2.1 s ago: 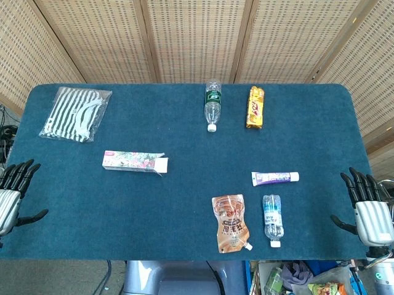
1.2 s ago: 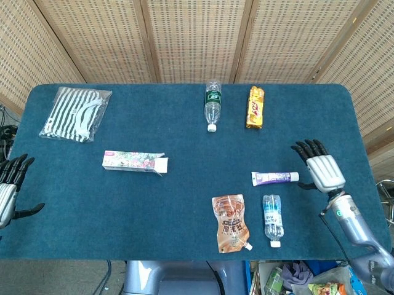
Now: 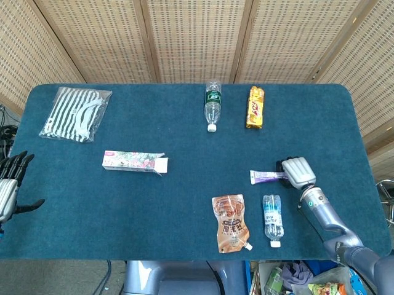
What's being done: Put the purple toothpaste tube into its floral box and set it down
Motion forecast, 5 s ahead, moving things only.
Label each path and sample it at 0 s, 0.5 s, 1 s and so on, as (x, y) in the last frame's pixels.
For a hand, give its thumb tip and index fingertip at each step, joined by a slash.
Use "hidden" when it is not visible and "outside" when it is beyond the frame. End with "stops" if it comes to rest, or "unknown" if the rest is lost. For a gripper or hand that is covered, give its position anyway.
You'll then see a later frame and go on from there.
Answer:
purple toothpaste tube: (274, 176) (271, 173) (275, 173) (280, 173) (285, 171) (286, 171) (283, 170) (281, 163) (282, 159) (284, 159) (288, 158)
floral toothpaste box: (135, 162) (135, 162) (135, 162) (135, 162) (135, 163) (142, 160) (166, 150) (202, 144) (221, 148) (229, 145) (229, 142)
left robot hand: (44, 200)/(34, 155) (50, 195)/(43, 151) (95, 175)/(108, 136) (132, 181)/(152, 148) (130, 176)/(147, 148) (134, 171)/(149, 149) (158, 159)/(176, 139) (193, 152)/(215, 134) (214, 157)/(236, 137) (222, 155)/(243, 134) (222, 152)/(243, 130)
right robot hand: (282, 183)/(277, 168) (278, 177)/(275, 164) (284, 177)/(281, 165) (288, 176)/(285, 165) (292, 175)/(290, 164) (294, 175)/(291, 164) (292, 174)/(290, 163) (290, 169)/(289, 157) (290, 164)/(290, 153) (292, 165)/(292, 153) (296, 164)/(296, 153)

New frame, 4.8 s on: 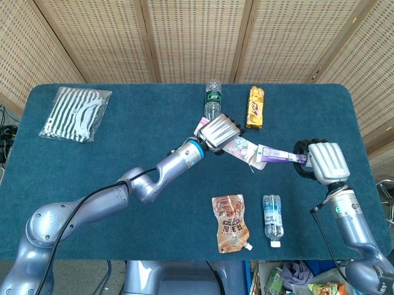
purple toothpaste tube: (286, 157) (289, 159) (283, 157) (276, 156) (272, 156) (269, 156) (266, 155) hidden hidden hidden hidden
floral toothpaste box: (230, 143) (227, 140) (228, 141) (233, 143) (238, 145) (243, 148) (245, 152) (249, 155) (250, 154) (250, 147) (231, 152)
left robot hand: (223, 153)/(244, 132) (220, 149)/(241, 128) (222, 151)/(242, 128) (227, 154)/(246, 130) (230, 155)/(247, 130) (237, 159)/(249, 132) (242, 165)/(248, 137) (249, 168)/(252, 140) (249, 167)/(250, 139) (247, 162)/(245, 134) (223, 164)/(229, 139)
right robot hand: (294, 163)/(295, 152) (298, 165)/(299, 154) (291, 163)/(291, 152) (286, 163)/(286, 152) (281, 164)/(281, 152) (280, 165)/(279, 152) (282, 165)/(278, 149) (283, 164)/(275, 143) (285, 159)/(273, 127) (306, 153)/(293, 109) (335, 152)/(330, 107)

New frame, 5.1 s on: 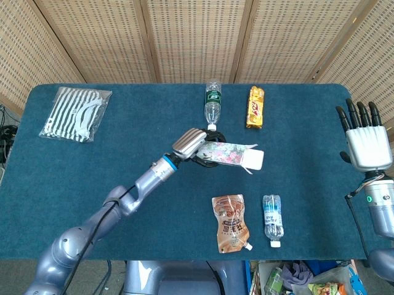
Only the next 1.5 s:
floral toothpaste box: (227, 154) (182, 164) (172, 168) (172, 170)
left robot hand: (217, 165)/(225, 140) (175, 173)/(184, 151) (163, 174)/(174, 143) (121, 174)/(127, 135)
right robot hand: (341, 152)/(337, 107) (336, 169)/(335, 125) (337, 175)/(338, 130) (333, 188)/(336, 145)

